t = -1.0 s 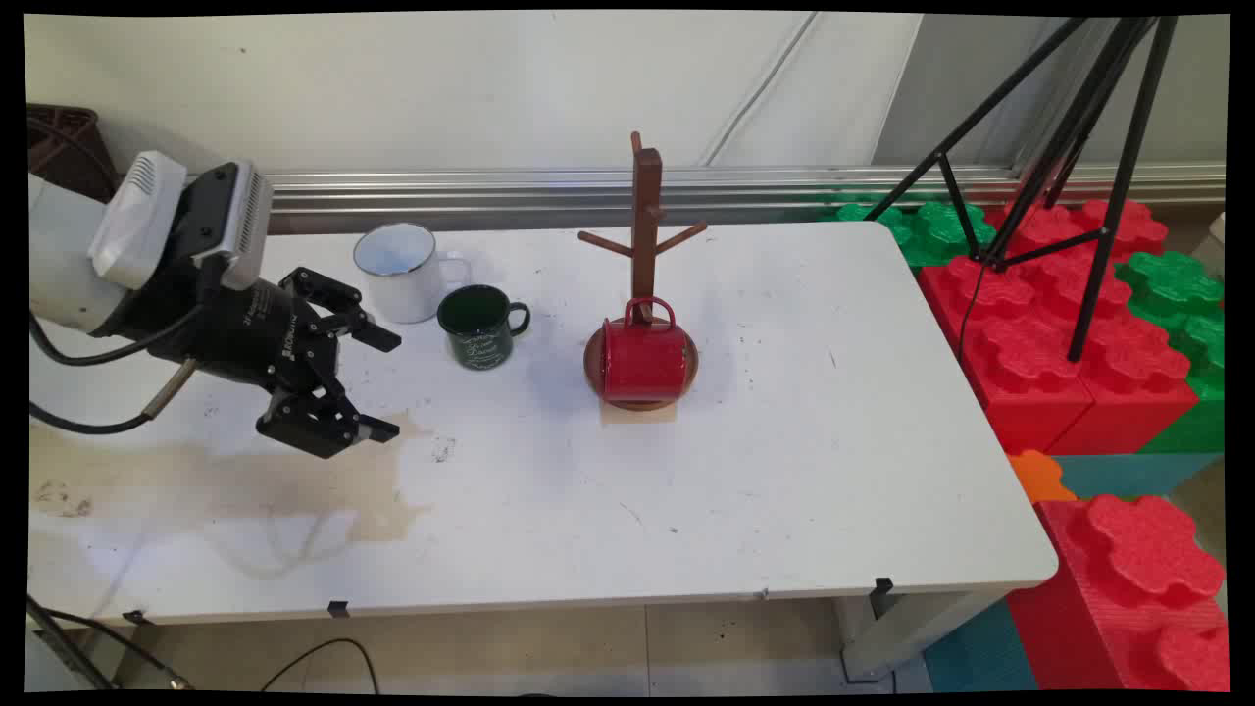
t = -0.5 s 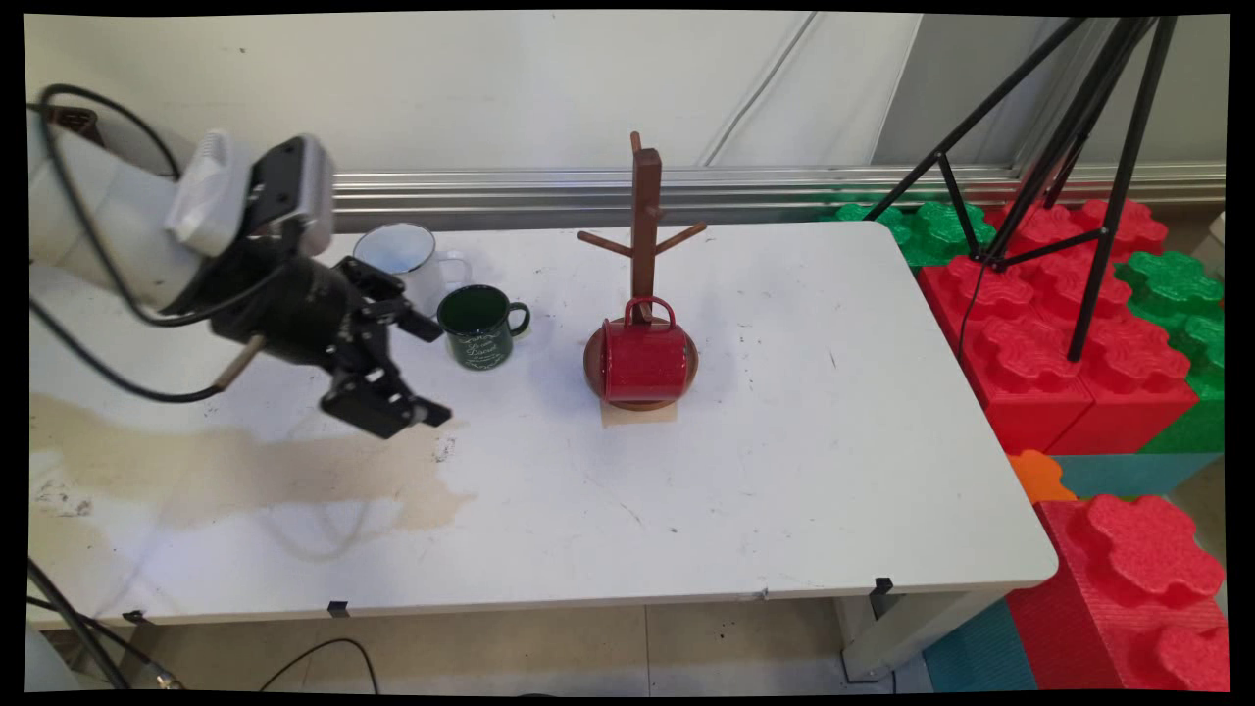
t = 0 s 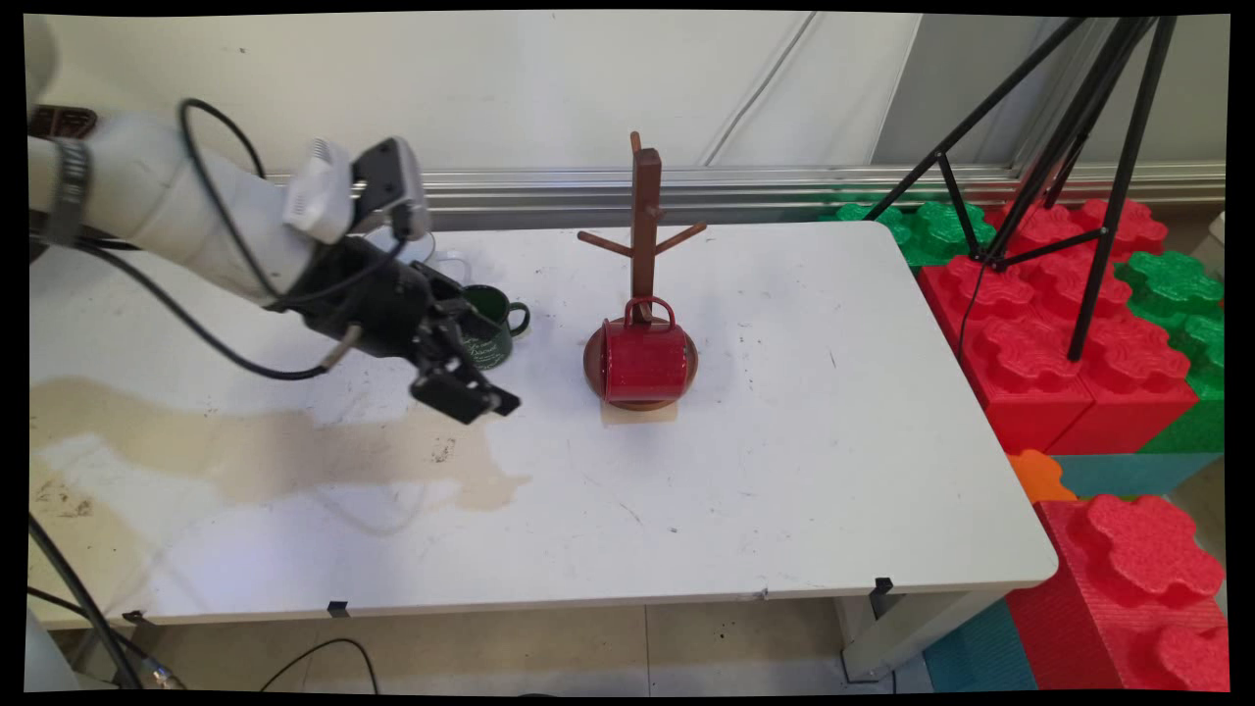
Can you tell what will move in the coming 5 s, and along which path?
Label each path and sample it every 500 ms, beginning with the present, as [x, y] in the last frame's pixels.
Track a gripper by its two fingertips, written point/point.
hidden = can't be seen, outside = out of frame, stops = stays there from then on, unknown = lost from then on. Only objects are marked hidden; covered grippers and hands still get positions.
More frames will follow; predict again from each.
black robot gripper: [518, 404]/[496, 329] [574, 408]/[546, 345] [610, 407]/[575, 353] [633, 408]/[600, 361] [657, 404]/[622, 360] [675, 399]/[641, 361] [666, 393]/[648, 371] [661, 388]/[654, 378] [665, 382]/[659, 374] [668, 382]/[662, 373] [649, 403]/[643, 393]

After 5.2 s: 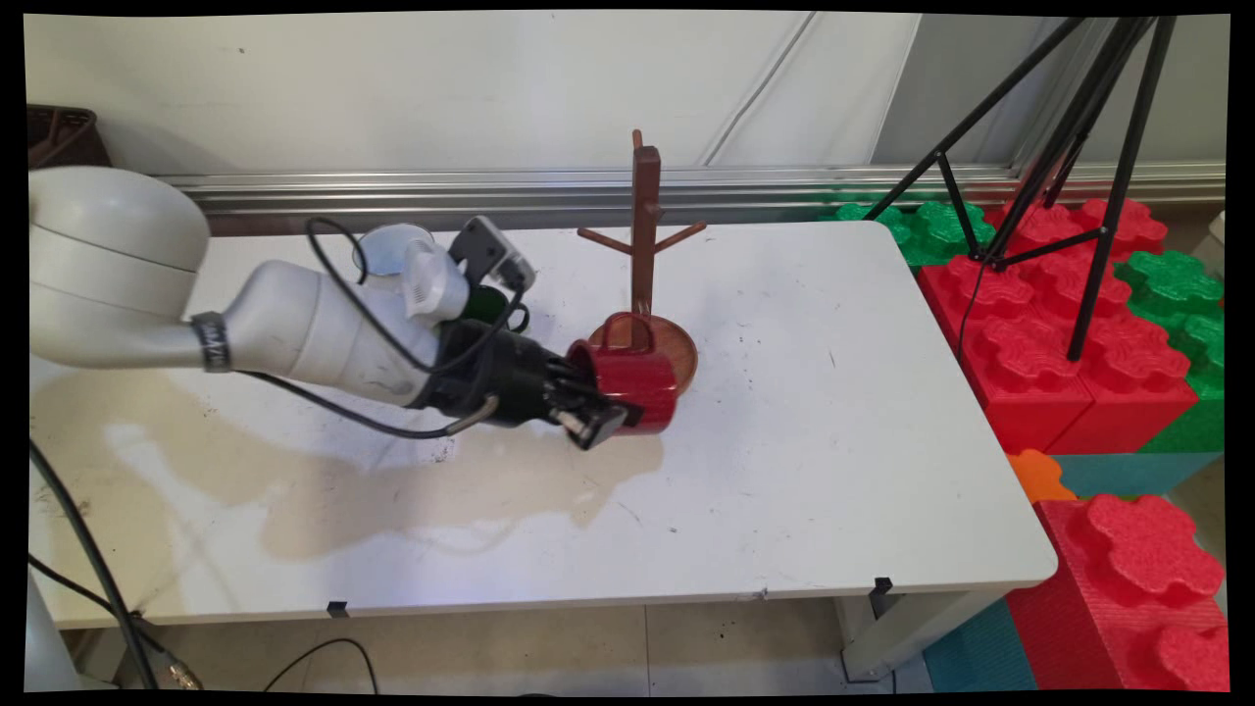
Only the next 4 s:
red mug: [624, 382] [563, 387] [507, 364] [505, 360] [515, 373] [517, 387] [513, 395] stops
black robot gripper: [637, 416]/[631, 406] [566, 424]/[564, 412] [506, 403]/[505, 392] [496, 399]/[496, 389] [500, 412]/[500, 402] [498, 422]/[499, 412] stops

